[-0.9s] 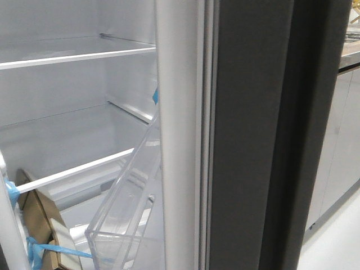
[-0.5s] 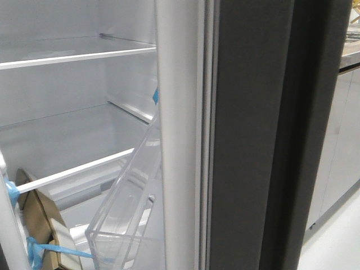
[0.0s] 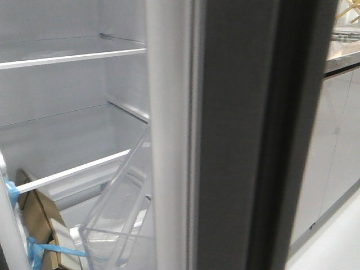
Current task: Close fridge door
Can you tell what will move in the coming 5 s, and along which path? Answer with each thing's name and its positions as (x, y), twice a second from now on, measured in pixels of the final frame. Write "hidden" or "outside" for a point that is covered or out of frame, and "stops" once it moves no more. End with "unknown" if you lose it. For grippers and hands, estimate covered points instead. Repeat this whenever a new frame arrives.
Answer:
dark gray fridge door: (224, 135) (157, 135) (139, 134) (125, 133) (122, 133) stops

